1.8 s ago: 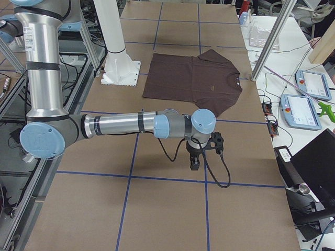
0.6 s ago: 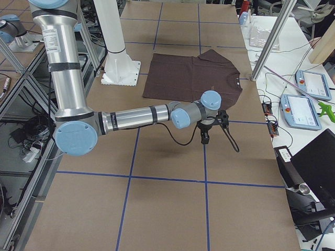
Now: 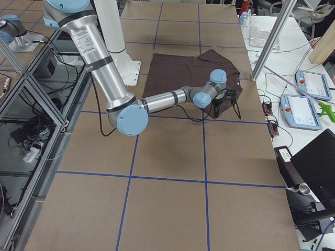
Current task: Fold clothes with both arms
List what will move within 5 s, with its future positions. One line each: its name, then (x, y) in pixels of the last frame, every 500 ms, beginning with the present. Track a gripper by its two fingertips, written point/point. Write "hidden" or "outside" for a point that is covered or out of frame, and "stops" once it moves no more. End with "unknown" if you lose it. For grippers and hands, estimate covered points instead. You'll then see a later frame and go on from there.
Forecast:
robot's left gripper: outside outside outside outside outside outside outside outside outside (197, 2)/(195, 4) (205, 20)/(204, 23)
robot's right gripper: (217, 105)/(216, 116) (221, 105)/(218, 114) (220, 110)/(217, 118) (216, 112)/(214, 120) (215, 114)/(213, 120) (215, 114)/(215, 114) (217, 99)/(217, 99) (219, 90)/(219, 90) (220, 84)/(218, 87) (218, 71)/(215, 81) (217, 76)/(213, 87)

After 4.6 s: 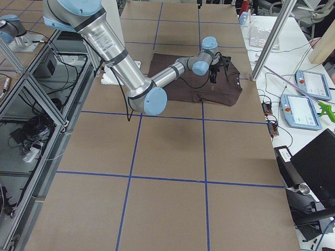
robot's left gripper: (200, 7)/(198, 9) (206, 24)/(206, 28) (212, 37)/(213, 42) (211, 46)/(212, 51) (211, 48)/(211, 51) (211, 50)/(211, 50) (212, 49)/(212, 49) (210, 47)/(211, 50) stops
robot's right gripper: (218, 72)/(215, 83) (216, 77)/(213, 89) (215, 81)/(211, 93) stops

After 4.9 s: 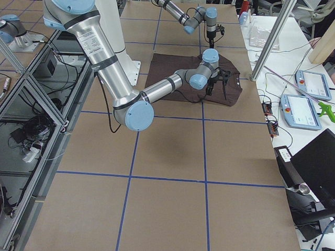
robot's left gripper: (210, 49)/(211, 52) (210, 49)/(211, 52) (211, 50)/(211, 52) (213, 52)/(213, 52) (213, 56)/(213, 56) (214, 61)/(214, 61) (214, 61)/(215, 62) (203, 53)/(204, 55) (199, 48)/(200, 49) (201, 46)/(203, 48) (202, 46)/(204, 47)
robot's right gripper: (214, 83)/(210, 95) (214, 85)/(210, 96) (214, 85)/(210, 96) (214, 85)/(210, 97) (214, 86)/(210, 97) (214, 86)/(210, 98) (214, 85)/(209, 96) (195, 78)/(189, 89) (164, 79)/(156, 87) (152, 87)/(143, 93) (145, 93)/(138, 98)

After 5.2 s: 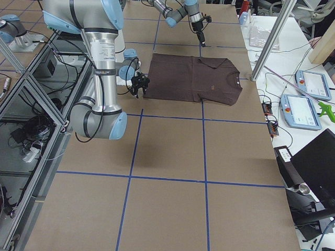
robot's left gripper: (202, 46)/(204, 47) (202, 46)/(204, 47) (202, 46)/(204, 47) (202, 46)/(204, 47) (202, 46)/(204, 47) (202, 46)/(204, 47) (202, 46)/(204, 47) (192, 48)/(194, 49) (167, 52)/(170, 55) (157, 53)/(160, 57) (155, 51)/(158, 56)
robot's right gripper: (144, 94)/(137, 98) (142, 96)/(140, 97) (142, 96)/(142, 96) (145, 93)/(143, 94) (147, 92)/(140, 96) (146, 95)/(140, 99) (143, 96)/(143, 96) (145, 90)/(145, 90) (146, 88)/(146, 88) stops

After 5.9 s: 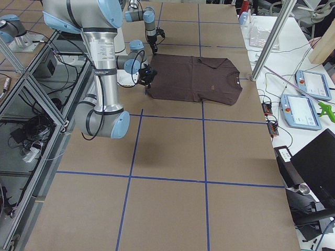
dark brown T-shirt: (193, 79) (192, 78) (190, 77) (186, 75) (193, 76) (201, 76) (204, 76) stops
robot's left gripper: (154, 54)/(155, 56) (154, 54)/(154, 54) (147, 49)/(147, 49) (147, 42)/(147, 42) (178, 40)/(178, 40) (200, 42)/(200, 42) (209, 49)/(209, 49) (210, 51)/(210, 51) (209, 49)/(210, 50) stops
robot's right gripper: (149, 88)/(149, 88) (149, 89)/(149, 89) (143, 85)/(143, 85) (147, 80)/(147, 80) (176, 78)/(176, 78) (207, 91)/(207, 91) (219, 95)/(219, 95) (223, 93)/(223, 93) (221, 86)/(219, 88) (198, 91)/(193, 96) (186, 96)/(181, 101)

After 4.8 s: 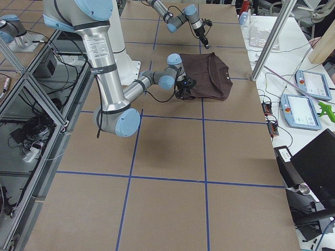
dark brown T-shirt: (204, 76) (204, 76) (204, 76) (198, 78) (189, 80) (181, 82) (172, 85) stops
robot's left gripper: (207, 48)/(208, 49) (207, 48)/(208, 49) (207, 48)/(208, 49) (207, 48)/(208, 49) (207, 48)/(208, 49) (204, 48)/(205, 49) (191, 48)/(193, 48) (172, 50)/(174, 51) (167, 55)/(169, 58) (169, 58)/(171, 61) (168, 58)/(170, 61)
robot's right gripper: (189, 94)/(184, 99) (186, 96)/(180, 102) (187, 96)/(182, 101) (184, 97)/(184, 97) (172, 86)/(172, 86) (141, 82)/(141, 82) (142, 78)/(136, 83) (165, 65)/(157, 74) (173, 67)/(165, 76) (173, 69)/(166, 78) (174, 71)/(166, 79)

